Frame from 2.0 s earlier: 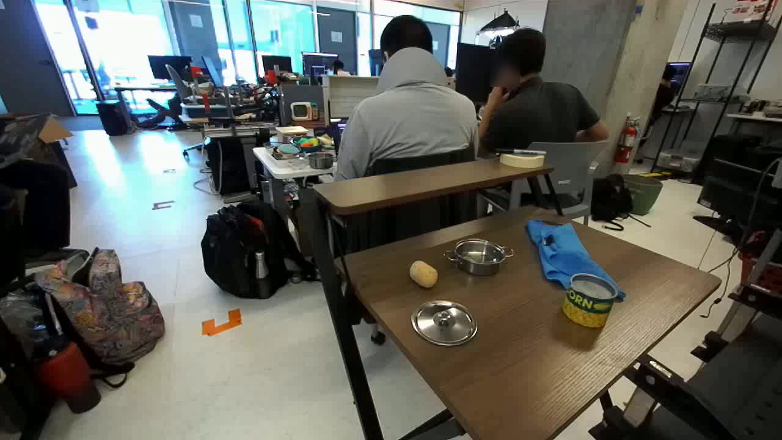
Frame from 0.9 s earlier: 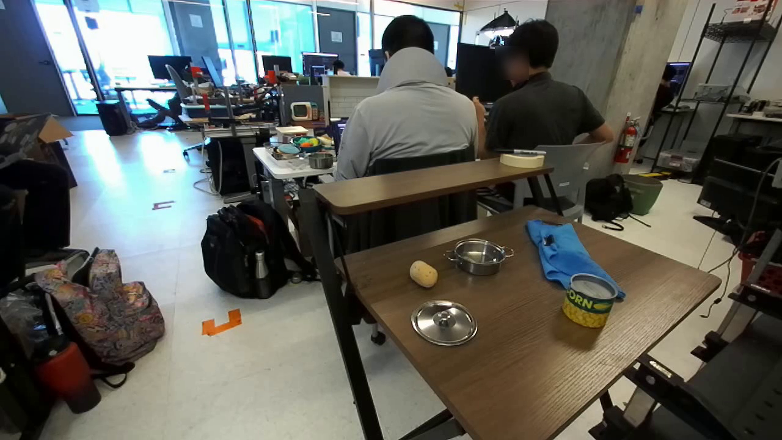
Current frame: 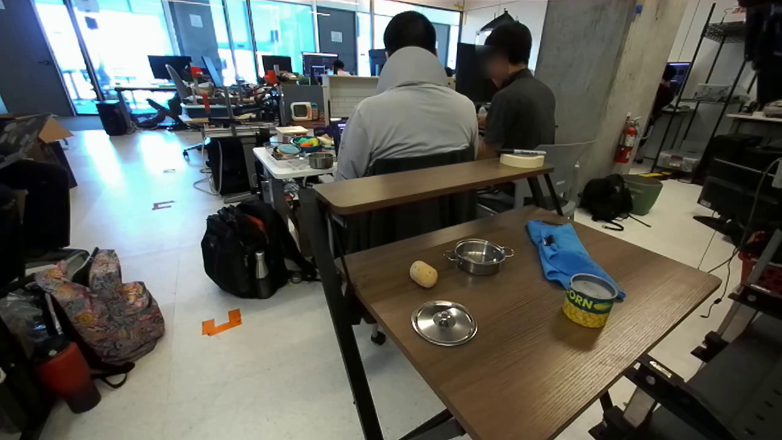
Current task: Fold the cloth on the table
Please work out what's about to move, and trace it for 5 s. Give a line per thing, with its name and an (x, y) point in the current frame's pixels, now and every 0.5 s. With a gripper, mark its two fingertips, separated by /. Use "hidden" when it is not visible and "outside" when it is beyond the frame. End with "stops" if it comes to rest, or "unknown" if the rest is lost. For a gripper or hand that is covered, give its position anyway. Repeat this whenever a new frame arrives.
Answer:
yellow corn can: (589, 301) (589, 301) (589, 301) (589, 301) (589, 301) (589, 301) (589, 301) (589, 301) (586, 301) (578, 300) (573, 300)
gripper: (773, 99)/outside (759, 106)/outside (743, 117)/outside (697, 142)/(718, 164) (651, 174)/(659, 197) (643, 208)/(652, 233) (655, 229)/(669, 256) (643, 251)/(657, 281) (610, 268)/(623, 299) (598, 273)/(611, 305) (592, 272)/(606, 304)

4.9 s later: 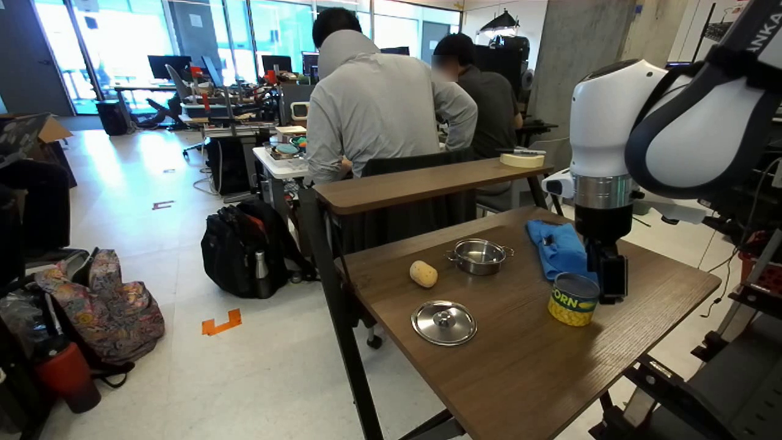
gripper: (594, 272)/(606, 303) (588, 276)/(609, 308) (611, 272)/(639, 302) (608, 271)/(632, 300) (597, 272)/(618, 300) (590, 279)/(610, 307) (588, 284)/(601, 306) (591, 292)/(594, 296) (600, 288)/(603, 292) (619, 243)/(622, 246) (608, 213)/(609, 215)

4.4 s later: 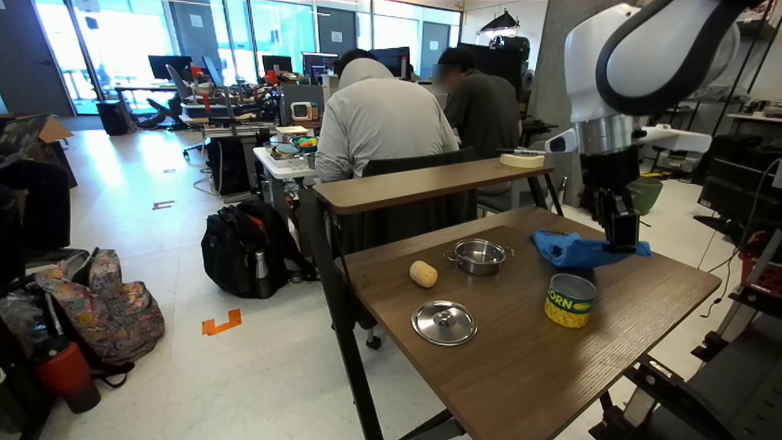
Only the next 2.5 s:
blue cloth: (583, 249) (575, 246) (568, 243) (561, 240) stops
gripper: (616, 254)/(619, 257) (613, 214)/(615, 216) (583, 219)/(583, 221) (571, 222)/(570, 224) (562, 230)/(561, 232) (566, 236)/(561, 241)

